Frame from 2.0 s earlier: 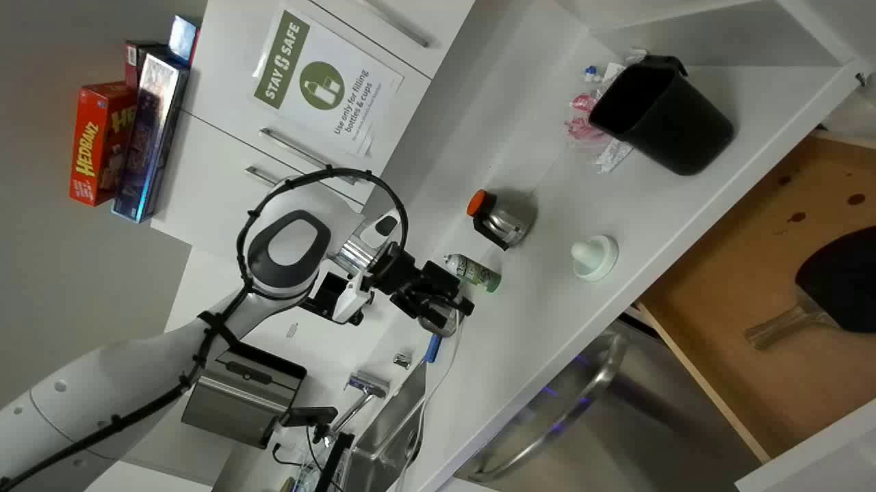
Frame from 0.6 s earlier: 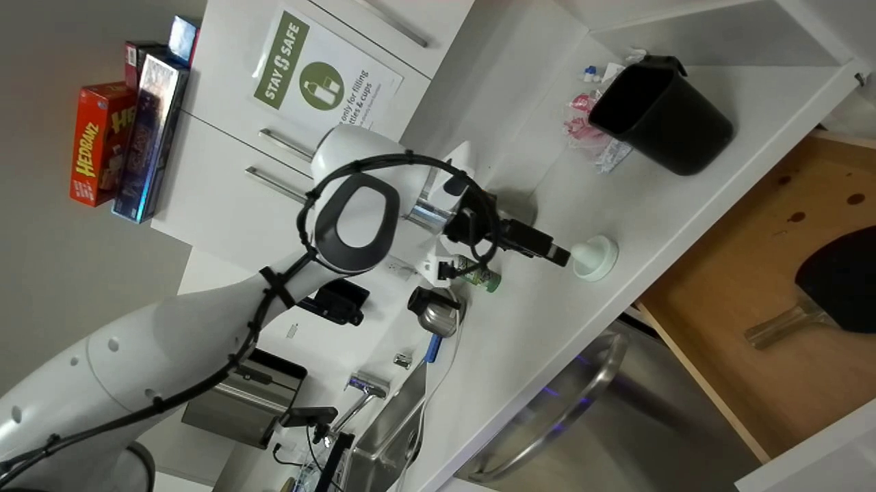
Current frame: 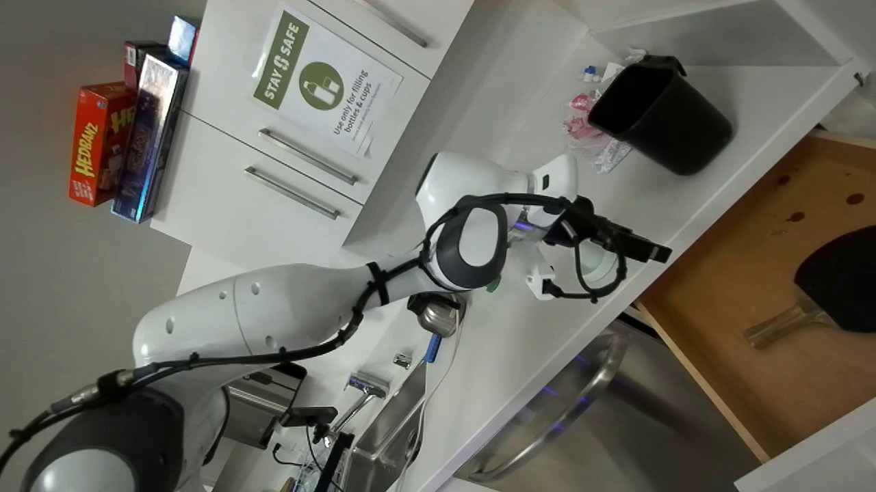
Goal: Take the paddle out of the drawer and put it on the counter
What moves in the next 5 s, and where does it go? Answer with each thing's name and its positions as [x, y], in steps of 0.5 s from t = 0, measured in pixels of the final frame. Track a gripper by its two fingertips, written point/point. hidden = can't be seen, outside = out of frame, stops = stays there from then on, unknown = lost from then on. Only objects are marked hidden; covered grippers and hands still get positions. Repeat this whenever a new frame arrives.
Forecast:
gripper: [667, 254]/[631, 236] [674, 262]/[638, 244] [700, 268]/[661, 240] [741, 304]/[703, 267] [804, 331]/[764, 286] [834, 329]/[793, 286] [833, 323]/[792, 282] [810, 329]/[773, 290] [800, 331]/[764, 293] [799, 320]/[778, 297] [802, 318]/[788, 304]

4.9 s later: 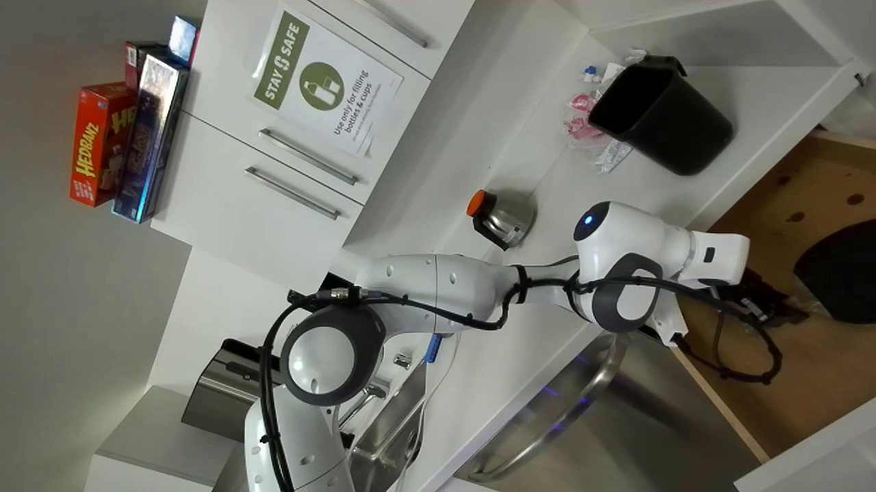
black table tennis paddle: [839, 280] [825, 271] [783, 252] [739, 233] [695, 213] [620, 204] [565, 200] [534, 224] [517, 255] [508, 282] [518, 291]
gripper: [802, 317]/[789, 303] [783, 304]/[770, 292] [751, 278]/[739, 266] [703, 262]/[694, 251] [638, 259]/[631, 249] [585, 253]/[578, 246] [546, 242]/[539, 241] [525, 256]/[517, 258] [510, 283]/[502, 287] [506, 307]/[497, 311] [509, 313]/[491, 321]

